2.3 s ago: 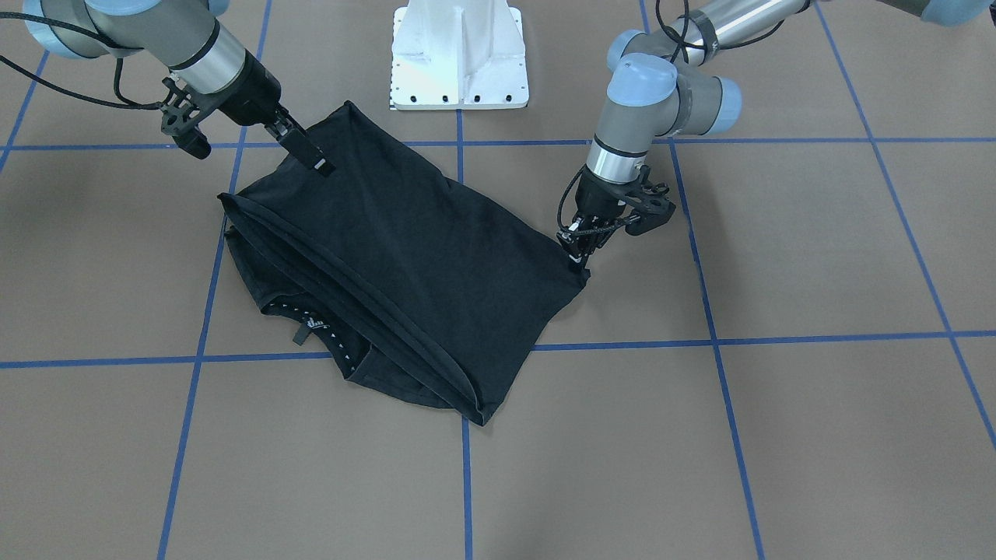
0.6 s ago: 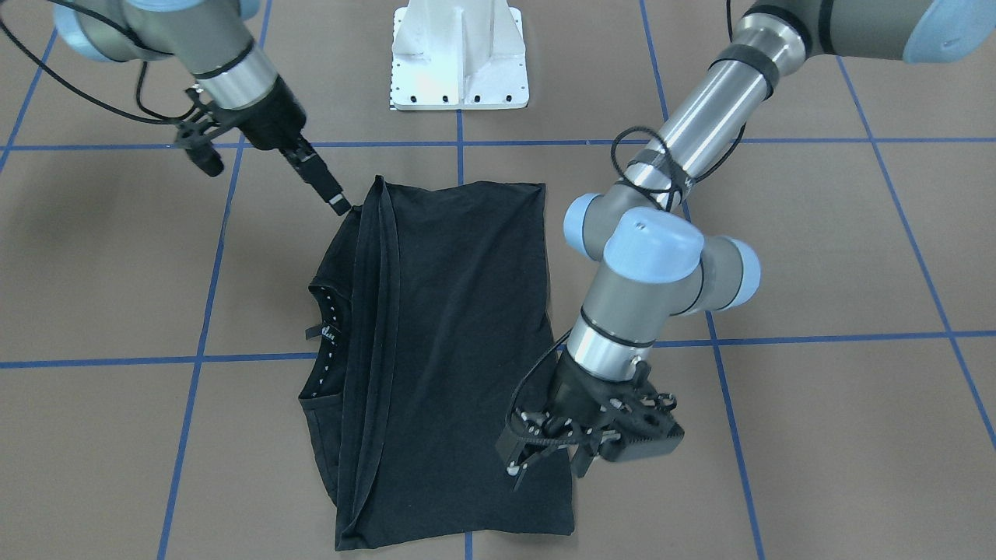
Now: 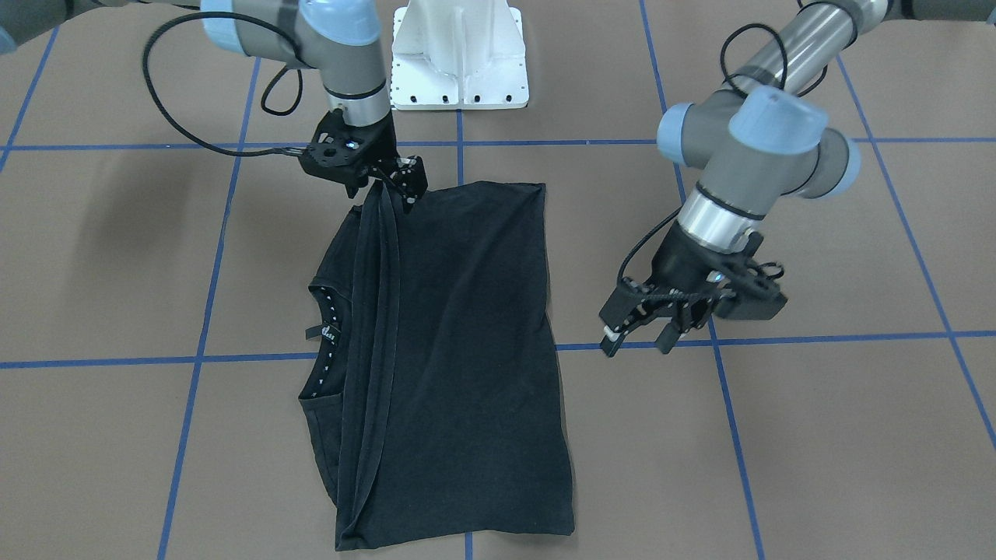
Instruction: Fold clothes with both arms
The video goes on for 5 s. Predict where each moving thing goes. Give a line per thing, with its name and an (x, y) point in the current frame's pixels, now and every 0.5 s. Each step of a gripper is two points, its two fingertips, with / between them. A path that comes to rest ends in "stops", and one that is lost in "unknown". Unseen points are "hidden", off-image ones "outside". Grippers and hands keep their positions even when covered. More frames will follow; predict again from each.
black T-shirt: (442, 366) (442, 366) (442, 366) (437, 358) (430, 347) (423, 336) stops
robot's left gripper: (655, 354)/(604, 357) (676, 326)/(628, 327) (680, 325)/(633, 327) (681, 326)/(633, 327) (680, 326)/(633, 327) (679, 325)/(632, 327) (679, 325)/(631, 327) (678, 324)/(632, 327) (679, 323)/(632, 325) (678, 317)/(630, 316) (676, 314)/(628, 312)
robot's right gripper: (406, 211)/(356, 197) (397, 194)/(364, 194) (399, 199)/(378, 200) (391, 201)/(384, 202) (380, 202)/(380, 202) (328, 175)/(328, 175) (328, 173)/(321, 172) (349, 175)/(307, 160) (349, 187)/(319, 158) (344, 200)/(326, 169) (338, 205)/(323, 175)

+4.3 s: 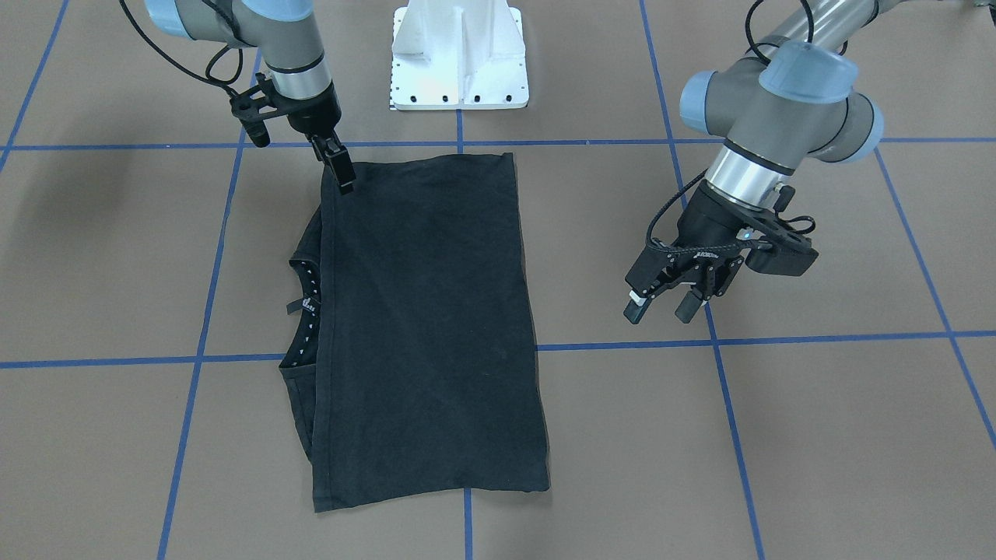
robot's right gripper: (347, 193)/(324, 161) (340, 205)/(324, 173) (339, 207)/(324, 177) (339, 209)/(324, 180) (342, 208)/(326, 180) (346, 210)/(330, 183) (351, 207)/(338, 185) (346, 198)/(338, 184) (339, 189)/(338, 186) (334, 191)/(332, 188) (335, 196)/(329, 186)

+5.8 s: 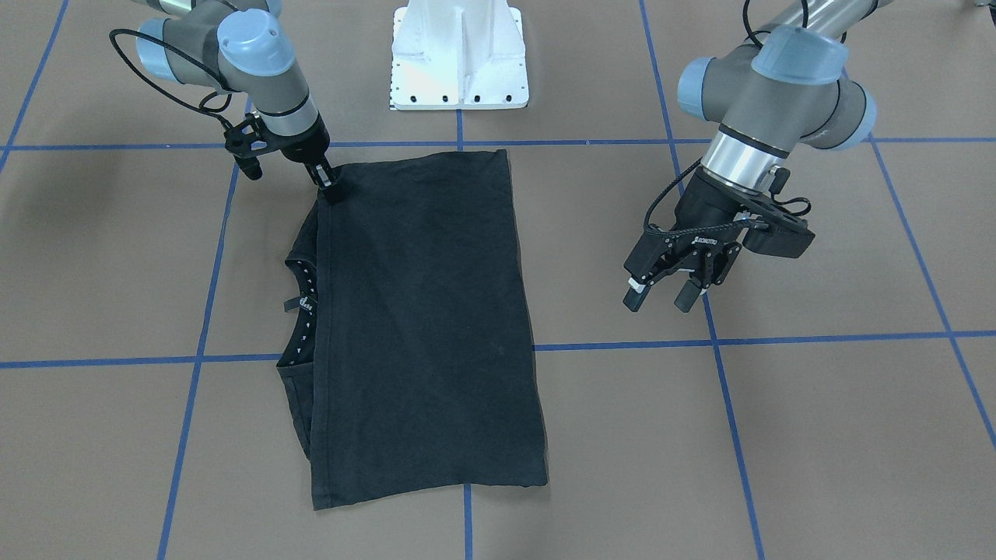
robot's left gripper: (678, 310)/(631, 308) (680, 307)/(634, 305) (682, 306)/(635, 304) (666, 294)/(621, 292) (602, 228)/(567, 226) (559, 173)/(534, 175) (543, 152)/(519, 155) (537, 148)/(514, 152) (529, 149)/(506, 153) (520, 156)/(498, 161) (514, 152)/(495, 156)
robot's right gripper: (336, 203)/(326, 184) (334, 201)/(329, 192) (331, 198)/(330, 195) (327, 194)/(325, 192) (331, 186)/(330, 184) (336, 180)/(335, 178) stops

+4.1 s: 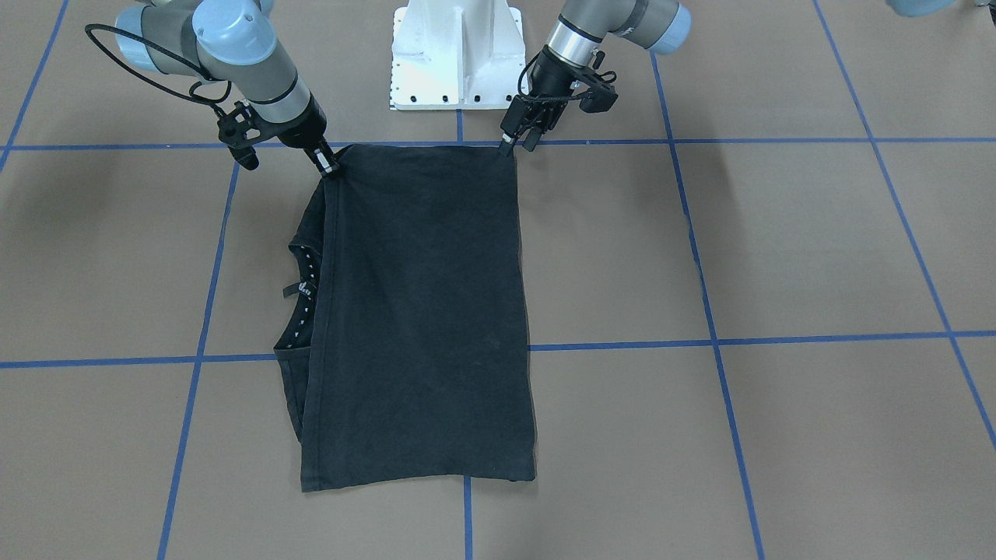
black T-shirt: (414, 317) (414, 317) (414, 317) (414, 317) (414, 317) (411, 295) (407, 266) (403, 246) (402, 270) (400, 295) (398, 310)
robot's left gripper: (526, 151)/(503, 155) (520, 155)/(497, 160) (513, 152)/(495, 156) (510, 152)/(496, 155) (502, 152)/(502, 152) (498, 135)/(497, 135) (501, 101)/(500, 101) (494, 77)/(493, 77) (482, 108)/(482, 108) (491, 192)/(490, 192) (492, 310)/(491, 311)
robot's right gripper: (337, 176)/(336, 174) (338, 175)/(336, 173) (338, 175)/(336, 173) (337, 176)/(336, 173) (338, 175)/(336, 172) (340, 167)/(338, 164) (336, 133)/(334, 131) (326, 101)/(324, 98) (316, 148)/(314, 145) (305, 226)/(303, 222) (294, 335)/(292, 331)

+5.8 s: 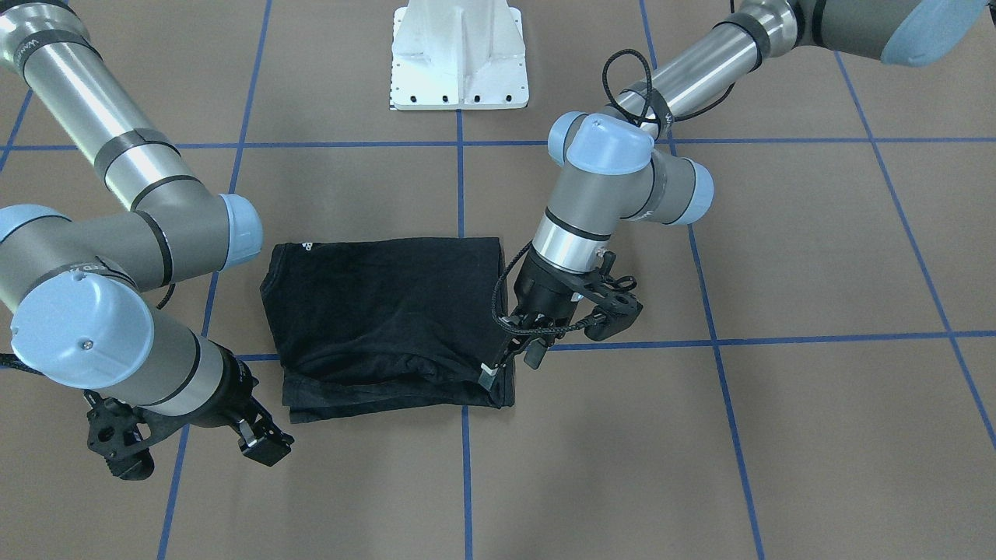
robot's left gripper: (530, 366)/(488, 385) (616, 329)/(568, 331) (781, 272)/(723, 256) (978, 230)/(907, 207) outside outside outside/(986, 164) outside/(989, 161) outside/(994, 165) stops
robot's right gripper: (285, 442)/(252, 389) (185, 452)/(141, 410) (19, 416)/outside outside outside outside outside outside outside outside outside

